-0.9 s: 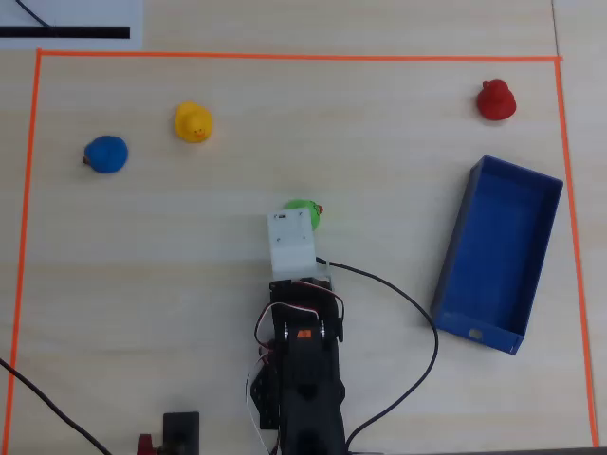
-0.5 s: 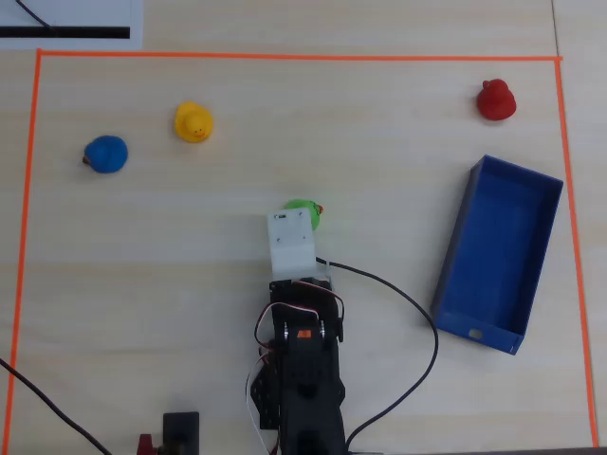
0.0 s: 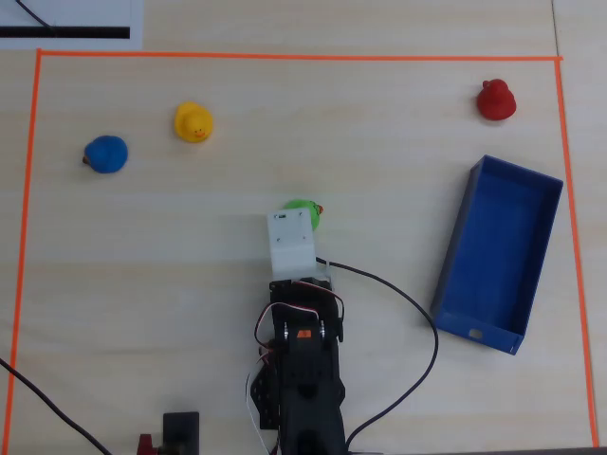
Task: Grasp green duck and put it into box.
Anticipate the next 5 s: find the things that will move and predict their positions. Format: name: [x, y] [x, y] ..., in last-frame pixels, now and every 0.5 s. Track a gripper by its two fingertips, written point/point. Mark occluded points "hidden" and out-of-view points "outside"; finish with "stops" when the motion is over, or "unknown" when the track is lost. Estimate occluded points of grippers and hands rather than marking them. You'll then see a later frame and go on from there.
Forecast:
gripper: [300, 281]/[295, 281] [300, 281]/[295, 281] [300, 281]/[295, 281] [300, 281]/[295, 281] [300, 281]/[295, 281] [300, 281]/[295, 281] [300, 255]/[296, 255] [302, 153]/[273, 155] [332, 165]/[281, 166] [325, 195]/[275, 197] [322, 216]/[273, 219]

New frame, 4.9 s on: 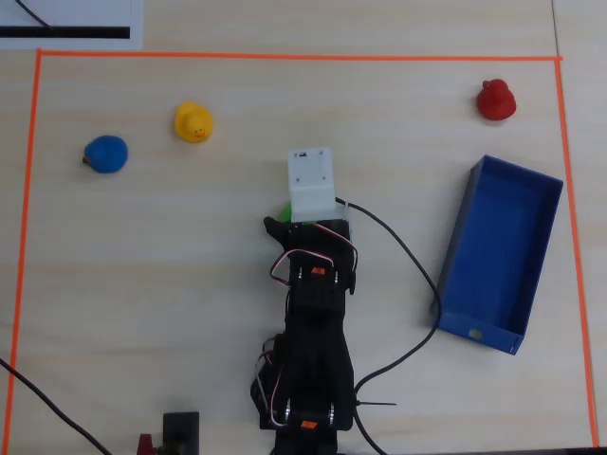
green rubber duck: [302, 216] [302, 216] [377, 211] [452, 207] [527, 202] [502, 249] [498, 248] [494, 247] stops
gripper: [322, 213]/[274, 216] [322, 216]/[273, 220] [321, 212]/[309, 214] [368, 177]/[358, 175] [544, 196]/[537, 188] [523, 250]/[516, 243] [507, 250]/[479, 226] [515, 197]/[495, 176] [316, 253]/[316, 253] [300, 289]/[300, 289] [294, 284]/[294, 284]

